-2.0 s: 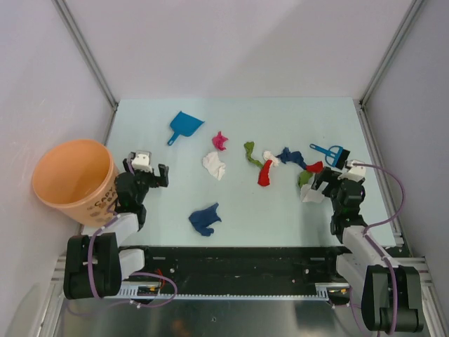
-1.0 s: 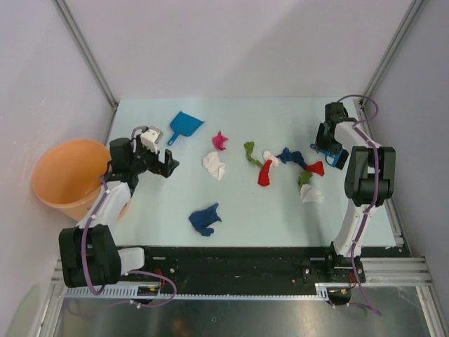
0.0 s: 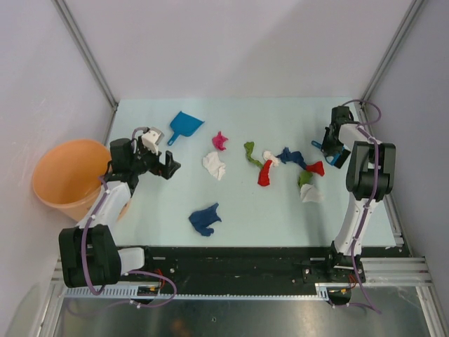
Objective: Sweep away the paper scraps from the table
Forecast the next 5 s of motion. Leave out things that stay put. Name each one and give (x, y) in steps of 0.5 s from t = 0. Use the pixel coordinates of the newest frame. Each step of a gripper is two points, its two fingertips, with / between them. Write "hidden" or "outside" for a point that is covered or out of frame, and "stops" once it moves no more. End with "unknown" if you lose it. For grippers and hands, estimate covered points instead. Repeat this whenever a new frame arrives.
blue hand brush: (333, 153) (328, 131) (242, 148) (207, 195) (205, 198) (208, 201) (215, 196) (229, 182) (271, 161) (278, 161) (277, 162)
robot's left gripper: (161, 154)/(179, 164) (163, 149)/(180, 162) (187, 136)/(197, 160) (195, 167)/(189, 199) (197, 196)/(197, 197) (203, 195)/(203, 195) (207, 204)/(207, 205) (200, 170)/(208, 193) (179, 139)/(195, 150) (172, 134)/(186, 141) (179, 141)/(180, 141)
robot's right gripper: (327, 156)/(327, 156) (326, 133)/(326, 133) (246, 159)/(246, 159) (214, 203)/(214, 203) (208, 201)/(208, 201) (220, 197)/(226, 168) (214, 186)/(217, 177) (239, 158)/(239, 157) (281, 143)/(282, 143) (282, 148)/(283, 148) (281, 148)/(282, 147)

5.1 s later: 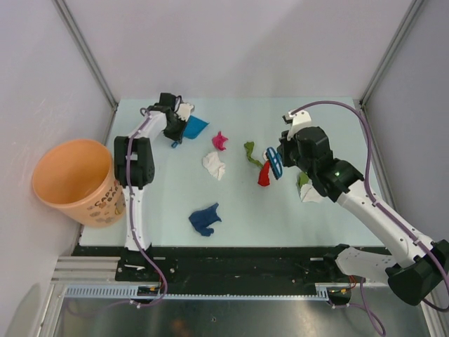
blue dustpan: (190, 128) (178, 133) (172, 176) (176, 209) (185, 218) (198, 204) (193, 170) (160, 134) (101, 116) (87, 133) (75, 126)
blue hand brush: (276, 162) (207, 208) (215, 203) (240, 183) hidden (210, 187) (216, 153) (231, 125) (238, 127) (243, 137) (241, 141)
large dark blue paper scrap: (204, 219) (206, 217) (219, 204) (223, 204) (215, 209) (203, 202) (190, 169) (158, 130) (99, 114) (82, 139) hidden
robot's left gripper: (179, 142)/(179, 142) (162, 145)/(162, 145) (155, 189)/(156, 189) (156, 215)/(156, 215) (166, 223)/(166, 224) (180, 220)/(180, 220) (190, 189)/(190, 189) (161, 154)/(161, 154) (118, 142)/(119, 141) (109, 154)/(109, 154) (100, 153)/(100, 153)
robot's right gripper: (280, 148)/(281, 148) (200, 202)/(200, 201) (213, 189)/(214, 189) (242, 165)/(243, 165) (235, 182)/(236, 181) (217, 178)/(218, 177) (231, 132)/(232, 132) (252, 108)/(253, 108) (252, 122)/(253, 122) (262, 131)/(263, 131) (262, 134)/(263, 134)

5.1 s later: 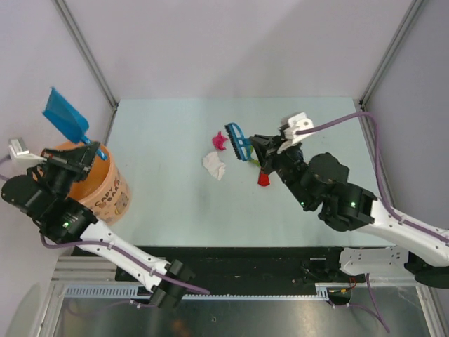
blue dustpan: (71, 121) (107, 99) (144, 115) (167, 159) (180, 186) (187, 205) (198, 207) (207, 186) (183, 137) (111, 127) (67, 142)
blue hand brush: (239, 142) (225, 140) (219, 139) hidden hidden (247, 199) (222, 189) (244, 155) (288, 116) (284, 131) (276, 138)
large white paper scrap: (214, 165) (214, 165) (215, 167) (222, 184) (228, 203) (227, 202) (212, 203) (211, 183) (182, 132) (104, 130) (58, 151)
robot's left gripper: (96, 143)/(96, 142) (103, 123)/(103, 123) (148, 138)/(149, 138) (146, 175)/(147, 176) (162, 204)/(163, 205) (169, 211)/(169, 211) (176, 210)/(176, 211) (195, 202)/(195, 203) (175, 152)/(176, 152) (104, 141)/(104, 141) (92, 164)/(92, 163)
robot's right gripper: (253, 135)/(254, 135) (224, 134)/(224, 134) (213, 135)/(214, 135) (210, 172)/(210, 171) (226, 177)/(227, 177) (252, 182)/(252, 182) (214, 178)/(215, 178) (243, 137)/(244, 137) (306, 110)/(307, 110) (290, 126)/(290, 126) (284, 131)/(285, 131)

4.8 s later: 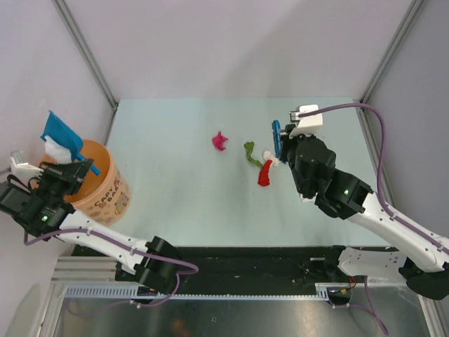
blue dustpan: (67, 140) (67, 145) (132, 116) (148, 132) (162, 155) (180, 192) (190, 206) (199, 201) (220, 183) (210, 147) (138, 118)
blue hand brush: (279, 138) (273, 139) (246, 126) hidden hidden (236, 167) (236, 178) (219, 183) (226, 141) (262, 95) (274, 111)
pink paper scrap: (220, 141) (220, 141) (220, 142) (220, 147) hidden (222, 190) (222, 191) (215, 198) (224, 176) (207, 143) (134, 122)
robot's left gripper: (90, 160)/(90, 160) (89, 162)/(89, 162) (142, 139)/(142, 139) (150, 160)/(150, 160) (151, 170)/(152, 170) (160, 199)/(161, 200) (169, 211)/(169, 212) (178, 206)/(178, 206) (204, 195)/(204, 196) (196, 167)/(197, 167) (139, 138)/(139, 138)
robot's right gripper: (285, 130)/(286, 130) (280, 131)/(281, 131) (244, 120)/(244, 120) (214, 121)/(214, 120) (220, 166)/(220, 165) (232, 164)/(232, 163) (240, 169)/(241, 168) (217, 173)/(217, 173) (227, 132)/(228, 132) (280, 91)/(280, 91) (280, 113)/(280, 113)

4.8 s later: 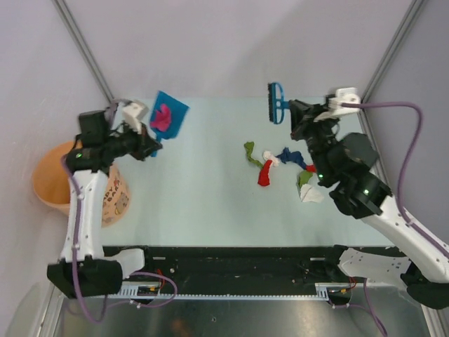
blue dustpan: (167, 119) (73, 114) (56, 143) (58, 153) (72, 150) (98, 142) (147, 145) (196, 148) (202, 182) (199, 203) (206, 209)
blue hand brush: (279, 103) (264, 127) (263, 130) (262, 131) (263, 131) (263, 131) hidden hidden hidden (252, 193) (239, 194)
pink paper scrap: (161, 118) (74, 130) (61, 162) (63, 168) (73, 164) (83, 159) hidden hidden hidden hidden hidden
long red paper scrap: (265, 173) (265, 173) (265, 173) (265, 173) (265, 173) (265, 173) (265, 173) (265, 173) (246, 188) (232, 199) (230, 200)
robot's left gripper: (160, 144)/(161, 145) (92, 141)/(92, 141) (79, 163)/(79, 162) (81, 169)/(81, 168) (82, 159)/(82, 159) (97, 151)/(97, 151) (110, 143)/(110, 143) (180, 158)/(180, 159) (178, 192)/(178, 193) (181, 204)/(181, 204) (187, 207)/(187, 207)
robot's right gripper: (292, 100)/(293, 100) (274, 120)/(275, 120) (274, 122)/(275, 122) (273, 123)/(274, 123) (275, 123)/(276, 123) (274, 125)/(274, 125) (274, 127)/(275, 127) (278, 141)/(279, 141) (254, 171)/(255, 171) (254, 171)/(254, 170) (241, 178)/(242, 178)

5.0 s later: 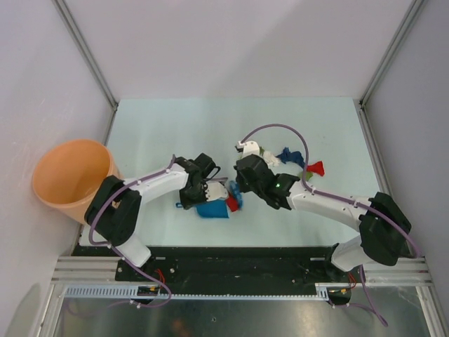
blue dustpan: (206, 209) (219, 189) (200, 145) (104, 116) (46, 136) (109, 122) (160, 139) (178, 164) (186, 195) (196, 219) (212, 213)
blue hand brush: (236, 194) (242, 172) (289, 144) (302, 144) (299, 147) (285, 146) hidden hidden hidden (241, 185) (224, 187)
long red paper scrap: (229, 200) (222, 191) (195, 151) (103, 132) (80, 187) hidden hidden hidden hidden hidden hidden
long green paper scrap: (250, 157) hidden (250, 157) (250, 157) (250, 157) (250, 157) hidden (246, 166) (236, 183) (226, 202) (216, 209)
robot's left gripper: (188, 207)/(188, 207) (200, 200)/(201, 201) (191, 168)/(192, 168) (113, 138)/(113, 138) (65, 163)/(65, 163) (107, 145)/(107, 145) (170, 166)/(170, 166) (158, 181)/(159, 181) (174, 208)/(174, 208) (177, 221)/(177, 221) (192, 220)/(192, 220)
robot's right gripper: (238, 179)/(239, 178) (238, 169)/(239, 168) (321, 127)/(321, 127) (311, 139)/(312, 139) (309, 141)/(310, 140) (293, 139)/(294, 139) (248, 136)/(249, 136) (221, 174)/(221, 173) (236, 161)/(236, 161) (237, 169)/(237, 169) (225, 176)/(225, 175)

